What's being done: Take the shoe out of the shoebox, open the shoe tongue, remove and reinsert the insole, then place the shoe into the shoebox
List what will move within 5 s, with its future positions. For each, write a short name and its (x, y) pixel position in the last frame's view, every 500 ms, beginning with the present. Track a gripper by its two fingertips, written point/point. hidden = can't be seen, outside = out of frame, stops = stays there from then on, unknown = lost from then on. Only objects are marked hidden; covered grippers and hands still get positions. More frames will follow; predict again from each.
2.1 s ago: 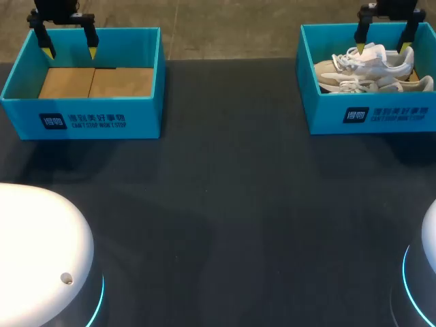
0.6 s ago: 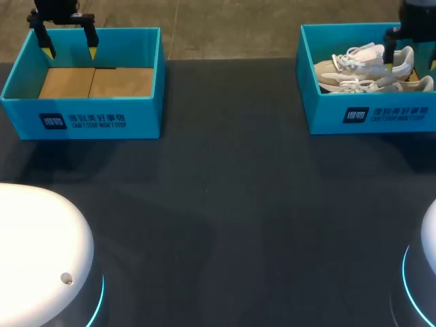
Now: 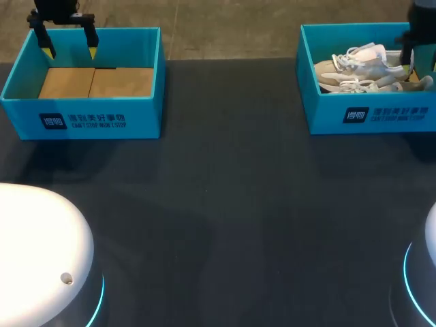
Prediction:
white sneaker: (373, 96) (373, 96) (373, 96) (373, 96) (373, 96) (373, 96) (373, 96) (373, 93) (375, 87) (377, 78) (379, 73)
robot's right gripper: (408, 73)/(431, 70) (412, 77)/(433, 75) (415, 84)/outside (413, 88)/outside (413, 94)/outside (413, 101)/(435, 98) (418, 103)/(433, 101) (421, 101)/(426, 100) (427, 89)/(433, 89) (434, 77)/outside outside

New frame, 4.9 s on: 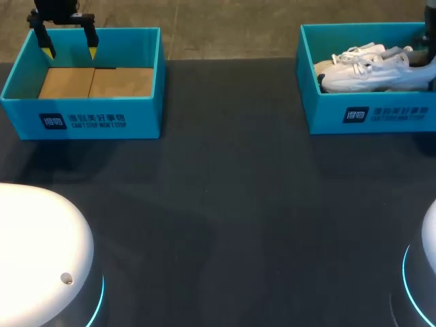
white sneaker: (379, 74) (384, 67) (389, 60) (386, 53) (375, 67) (363, 92) (359, 101) (333, 129) (296, 168) (279, 177) (259, 193)
robot's right gripper: outside outside outside outside outside (434, 92)/outside (435, 94)/outside (405, 129)/(411, 129) (363, 170)/(368, 171) (345, 177)/(350, 177) (332, 191)/(338, 191)

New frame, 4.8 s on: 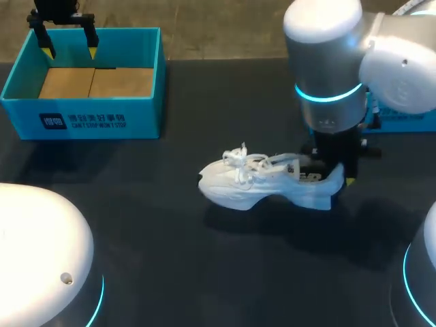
white sneaker: (269, 182) (244, 210) (229, 223) (226, 226) (224, 228) stops
robot's right gripper: (342, 181)/(347, 181) (316, 201)/(321, 202) (298, 214)/(303, 214) (290, 224)/(295, 224) (289, 223)/(293, 223) (286, 222)/(295, 222) (267, 213)/(305, 215) (279, 197)/(319, 193) (289, 193)/(324, 183) (307, 186)/(336, 174) (329, 197)/(343, 183)

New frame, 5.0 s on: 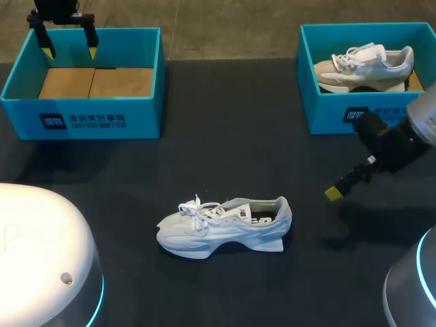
robot's right gripper: (329, 197)/(343, 183) (334, 208)/(345, 186) (335, 218)/(346, 192) (333, 231)/(339, 201) (320, 236)/(323, 206) (315, 234)/(316, 204) (310, 239)/(309, 208) (299, 239)/(298, 208) (286, 240)/(285, 209) (277, 240)/(277, 209) (271, 242)/(271, 212)

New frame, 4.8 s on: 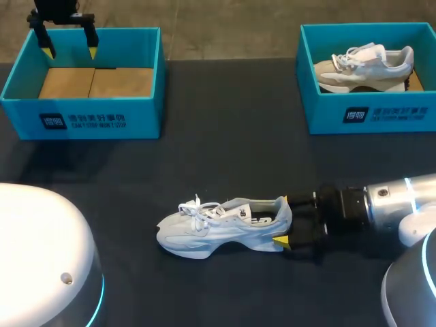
robot's left gripper: (56, 56)/(91, 56) (56, 56)/(91, 56) (56, 56)/(91, 56) (56, 56)/(91, 56) (59, 57)/(95, 54) (94, 86)/(131, 82) (119, 95)/(156, 93) (135, 108)/(173, 108) (175, 148)/(216, 148) (194, 165)/(235, 168) (207, 186)/(249, 186)
robot's right gripper: (274, 240)/(274, 210) (267, 243)/(267, 212) (263, 242)/(263, 212) stops

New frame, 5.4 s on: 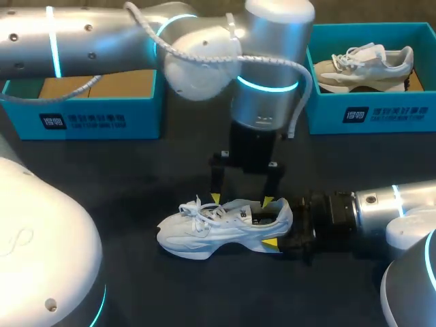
robot's left gripper: (219, 202)/(259, 203) (221, 210)/(258, 214) (219, 215)/(255, 221) (217, 218)/(243, 223) (215, 215)/(236, 217) (217, 217)/(232, 217) (216, 216)/(219, 216) (202, 219)/(204, 219) (190, 219)/(191, 219) (181, 227)/(183, 227) (174, 227)/(186, 224)

